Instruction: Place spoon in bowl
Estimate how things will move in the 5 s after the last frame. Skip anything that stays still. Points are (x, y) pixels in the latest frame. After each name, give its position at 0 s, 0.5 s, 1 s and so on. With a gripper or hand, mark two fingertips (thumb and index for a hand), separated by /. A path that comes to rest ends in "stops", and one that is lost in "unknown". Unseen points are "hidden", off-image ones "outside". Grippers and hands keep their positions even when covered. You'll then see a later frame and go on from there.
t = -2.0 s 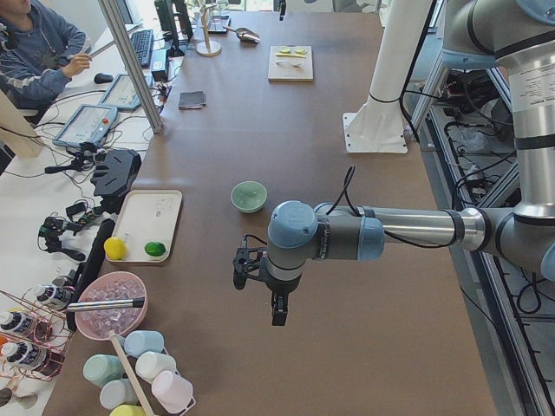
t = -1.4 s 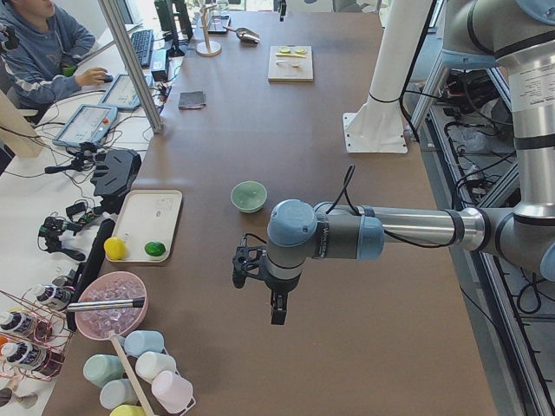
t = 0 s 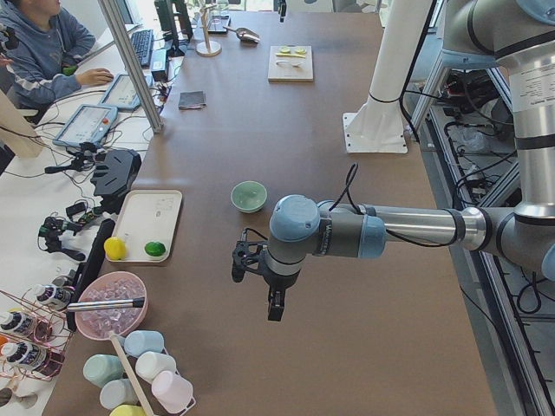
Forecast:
green bowl: (249, 197) (249, 197) (249, 197) (249, 197) (249, 197) (249, 197) (249, 197) (249, 197) (249, 187) (249, 159) (250, 132)
hand on the left: (105, 81)/(114, 76) (92, 64)/(100, 59) (73, 40)/(81, 35) (55, 16)/(61, 11) (50, 14)/(56, 9) (46, 15)/(52, 10) (41, 17)/(46, 10) (36, 18)/(41, 10) (33, 18)/(38, 9) (32, 16)/(40, 6) (32, 14)/(42, 3)
robot's left gripper: (272, 315)/(275, 282) (271, 308)/(275, 274) (270, 301)/(273, 267) (259, 280)/(263, 249) (250, 236)/(253, 211) (241, 219)/(247, 200) (240, 218)/(245, 201) (240, 216)/(245, 203) (243, 207)/(244, 206) (242, 170)/(242, 170) (253, 145)/(253, 145)
robot's right gripper: (282, 25)/(281, 18) (283, 26)/(282, 19) (283, 26)/(281, 19) (282, 28)/(280, 22) (281, 33)/(279, 27) (282, 37)/(280, 31) (284, 42)/(282, 36) (284, 46)/(282, 40) (286, 51)/(283, 45) (284, 56)/(283, 50) (282, 63)/(282, 56)

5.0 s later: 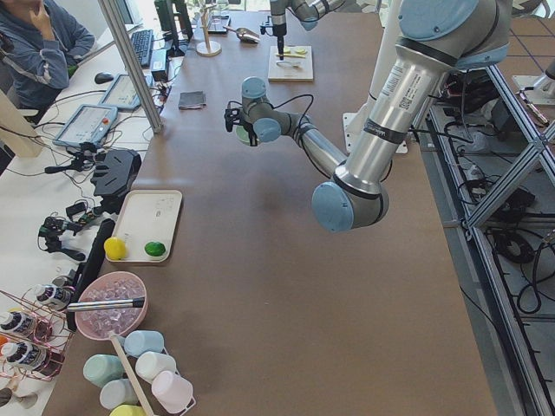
green bowl: (250, 133) (256, 128) (262, 124) (268, 124) (274, 125) hidden hidden hidden hidden hidden (276, 125)
hand on the left: (32, 14)/(42, 3) (34, 13)/(44, 2) (36, 12)/(45, 1) (36, 11)/(46, 1) (36, 11)/(47, 1) (37, 11)/(47, 1) (38, 11)/(48, 1) (38, 11)/(49, 2) (39, 10)/(50, 2) stops
robot's left gripper: (253, 147)/(253, 146) (261, 140)/(261, 139) (266, 136)/(265, 135) (271, 138)/(271, 137) (276, 140)/(276, 139) (278, 144)/(277, 133) (268, 148)/(269, 131) (263, 171)/(267, 153) (263, 182)/(268, 163) (263, 182)/(267, 163) (259, 184)/(263, 165)
robot's right gripper: (282, 62)/(282, 56) (282, 68)/(284, 62) (283, 68)/(284, 65) (283, 67)/(284, 65) (278, 64)/(278, 63) (273, 71)/(273, 70) (272, 87)/(273, 86) (259, 108)/(260, 106) (253, 116)/(254, 115) (255, 119)/(258, 116) (255, 99)/(262, 93)

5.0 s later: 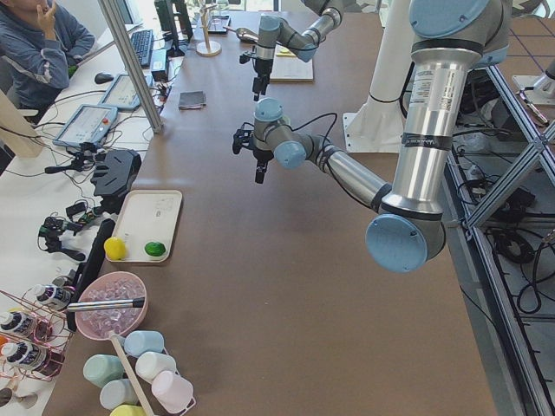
hand on the left: (40, 9)/(53, 3) (44, 9)/(54, 5) (48, 10)/(55, 6) (48, 10)/(55, 5) (48, 9)/(54, 5) (48, 9)/(54, 5) (51, 17)/(56, 15) (56, 31)/(61, 32) (61, 44)/(65, 48) (64, 55)/(68, 60) (66, 63)/(70, 68)
robot's left gripper: (259, 183)/(264, 164) (244, 213)/(253, 193) (238, 266)/(252, 242) (258, 298)/(270, 270) (261, 311)/(271, 281) (258, 312)/(267, 281) (262, 298)/(270, 268) stops
robot's right gripper: (255, 102)/(262, 96) (257, 64)/(261, 59) (268, 33)/(268, 27) (279, 19)/(277, 12) stops

